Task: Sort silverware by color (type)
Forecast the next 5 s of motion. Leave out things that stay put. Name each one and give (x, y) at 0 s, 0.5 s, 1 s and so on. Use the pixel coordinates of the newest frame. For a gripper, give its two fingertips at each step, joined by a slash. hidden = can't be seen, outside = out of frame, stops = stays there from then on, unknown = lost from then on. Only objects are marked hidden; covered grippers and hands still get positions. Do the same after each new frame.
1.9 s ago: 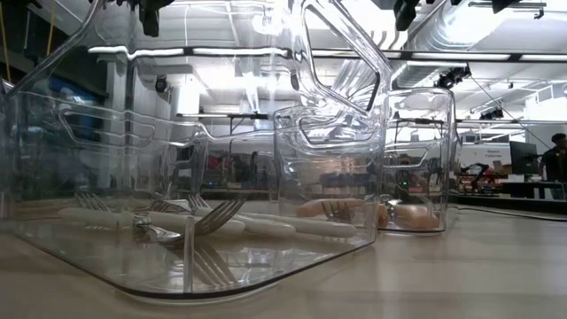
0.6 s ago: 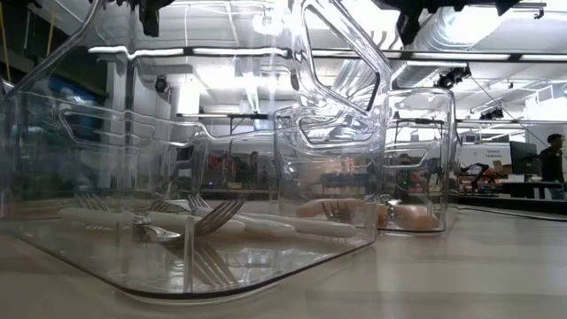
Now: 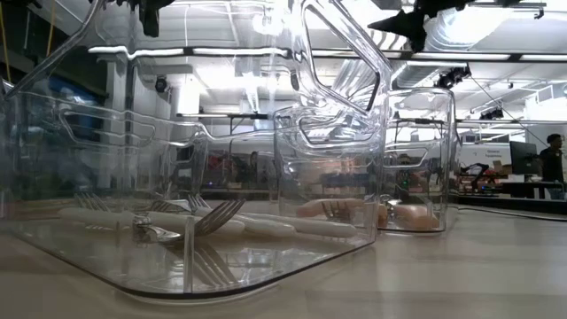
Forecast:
black fork: (501, 213) (501, 213) (501, 213) (501, 213) (501, 213) (501, 213) (501, 211) (501, 207) (501, 203) (450, 149) (399, 95)
robot's right gripper: outside/(368, 27) (414, 97)/(430, 104) (427, 163)/(439, 171) (419, 175)/(427, 182) (424, 183)/(429, 190) (420, 190)/(425, 195) (421, 206)/(425, 210) (423, 209)/(423, 209) (421, 189)/(421, 189) (394, 92)/(394, 92) (369, 14)/(369, 14)

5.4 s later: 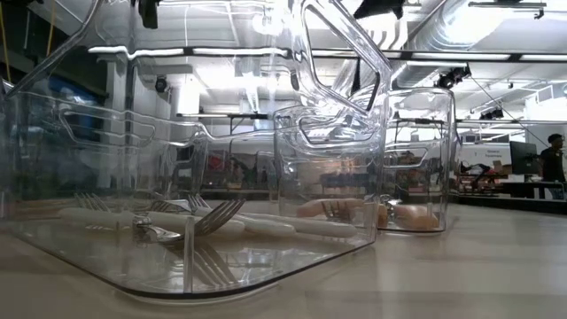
black fork: (358, 51) (345, 123) (333, 152) (321, 170) (308, 189) (306, 194) stops
robot's right gripper: (357, 17)/(357, 17) (329, 83)/(329, 83) (335, 128)/(335, 128) (327, 140)/(327, 140) (314, 156)/(314, 156) (311, 171)/(311, 171) (308, 171)/(316, 173) (318, 152)/(326, 155) (340, 101)/(348, 108) outside/(361, 22) outside/(364, 4)

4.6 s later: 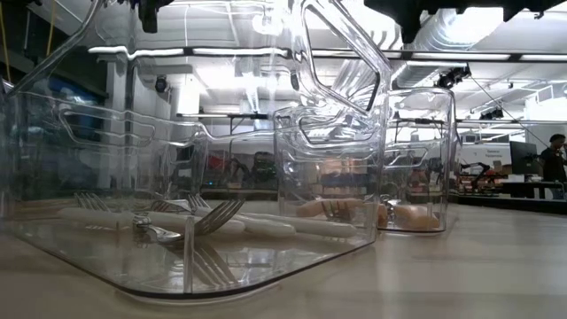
robot's left gripper: outside outside outside outside outside (196, 24)/(200, 15) (136, 103)/(148, 101) (101, 140)/(108, 142) (72, 162)/(75, 165) (69, 164)/(71, 169) (59, 155)/(60, 157)
robot's right gripper: outside/(364, 7) outside/(364, 4) outside/(364, 4) outside/(363, 10) outside/(363, 10) outside/(363, 10) outside/(363, 11) outside/(364, 12) outside/(364, 13) outside/(364, 17) (369, 2)/(365, 26)

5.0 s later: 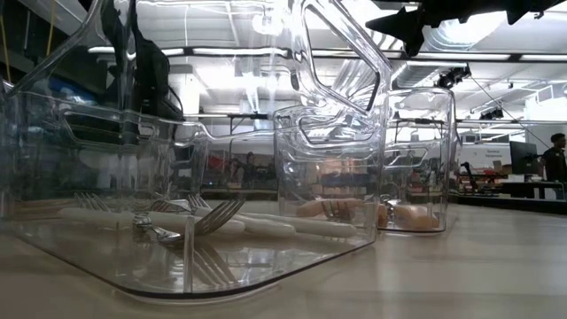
robot's left gripper: (59, 155)/(60, 157) (65, 170)/(65, 170) (63, 173)/(63, 173) (41, 178)/(41, 178) (57, 182)/(57, 182) (103, 184)/(103, 184) (123, 185)/(123, 185) (150, 184)/(150, 184) (170, 179)/(170, 179) (175, 162)/(176, 162) (166, 170)/(178, 167)
robot's right gripper: (369, 2)/(365, 26) (370, 8)/(366, 31) (370, 9)/(366, 32) (371, 10)/(367, 33) (373, 19)/(369, 41) (373, 19)/(369, 41) (372, 18)/(369, 42) (372, 18)/(369, 42) (372, 18)/(369, 42) (372, 18)/(369, 42) (368, 28)/(366, 50)

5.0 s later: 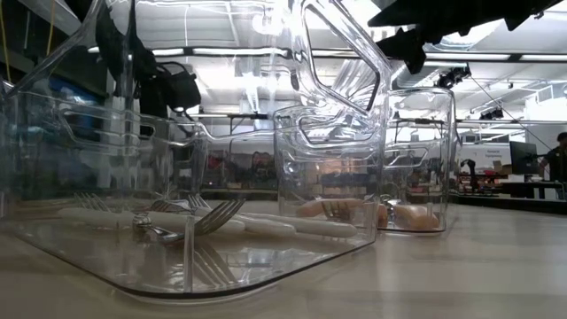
black fork: (146, 203) (146, 203) (146, 203) (171, 152) (196, 101) (221, 50) (220, 31) (219, 12) (268, 11) (284, 19) (285, 19)
robot's left gripper: (166, 170)/(178, 167) (164, 187)/(178, 185) (162, 191)/(165, 191) (169, 179)/(169, 179) (195, 138)/(195, 138) (235, 36)/(235, 36) outside outside outside (297, 2)/(297, 1) (296, 3)/(296, 2)
robot's right gripper: (368, 28)/(366, 50) (363, 37)/(362, 60) (363, 37)/(361, 59) (363, 37)/(361, 59) (363, 36)/(361, 59) (363, 36)/(361, 59) (359, 22)/(357, 47) (356, 14)/(355, 42) (309, 26)/(311, 52) (272, 21)/(275, 45) (275, 38)/(275, 39)

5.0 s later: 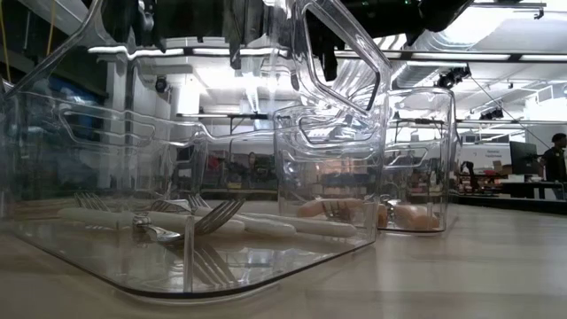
black fork: (285, 19) (302, 22) (345, 24) (352, 21) (351, 19) (344, 13) (340, 30) (341, 103) (338, 160) (336, 187) (333, 195)
robot's left gripper: (296, 3)/(296, 2) (284, 13)/(286, 1) outside outside stops
robot's right gripper: (275, 38)/(275, 39) (289, 42)/(289, 43) (344, 39)/(345, 39) (344, 28)/(344, 28) (344, 26)/(344, 27) (341, 19)/(341, 19) (335, 31)/(335, 31) (346, 109)/(346, 109) (351, 174)/(351, 174) (348, 187)/(348, 187) (347, 187)/(349, 187)

